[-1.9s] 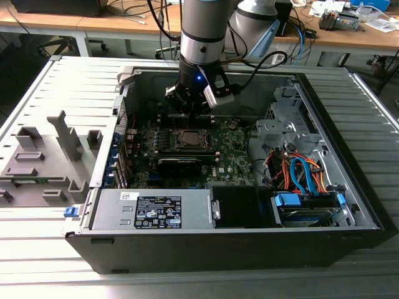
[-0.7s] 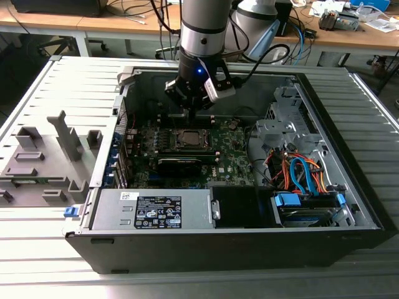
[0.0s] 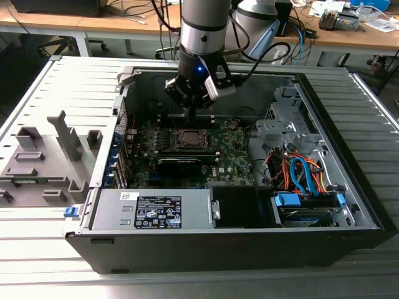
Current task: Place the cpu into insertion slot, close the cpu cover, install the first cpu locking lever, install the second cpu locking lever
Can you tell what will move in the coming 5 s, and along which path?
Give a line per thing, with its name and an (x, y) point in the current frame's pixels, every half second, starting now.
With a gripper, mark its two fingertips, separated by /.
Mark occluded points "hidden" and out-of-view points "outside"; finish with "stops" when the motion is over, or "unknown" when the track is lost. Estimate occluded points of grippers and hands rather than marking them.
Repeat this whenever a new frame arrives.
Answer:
gripper: (191, 119)/(191, 119) (191, 118)/(191, 118) (191, 117)/(191, 117) (191, 116)/(191, 116) (191, 116)/(191, 116) (191, 115)/(191, 115) (191, 114)/(191, 114) stops

